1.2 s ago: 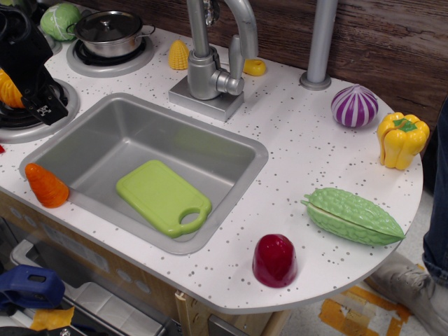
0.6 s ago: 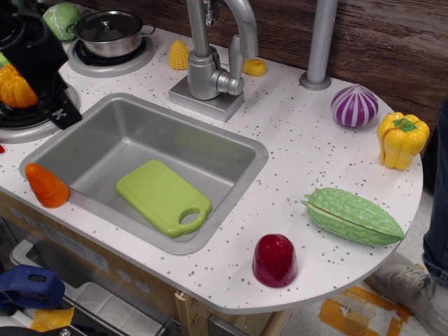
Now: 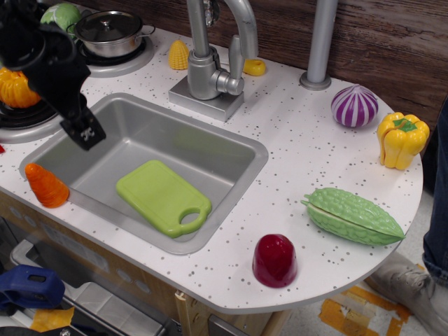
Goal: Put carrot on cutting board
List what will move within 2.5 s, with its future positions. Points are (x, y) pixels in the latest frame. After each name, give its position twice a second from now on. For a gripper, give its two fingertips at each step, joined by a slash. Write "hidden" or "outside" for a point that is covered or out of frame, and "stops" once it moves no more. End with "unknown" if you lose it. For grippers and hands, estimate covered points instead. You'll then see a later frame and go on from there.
orange toy carrot: (48, 187) (48, 187) (48, 187) (48, 186) (48, 181) (49, 176)
black robot gripper: (95, 144)/(78, 127) (77, 164)/(64, 149) (59, 176)/(54, 162) (45, 185)/(46, 171) (49, 185)/(51, 170) (54, 185)/(55, 170)

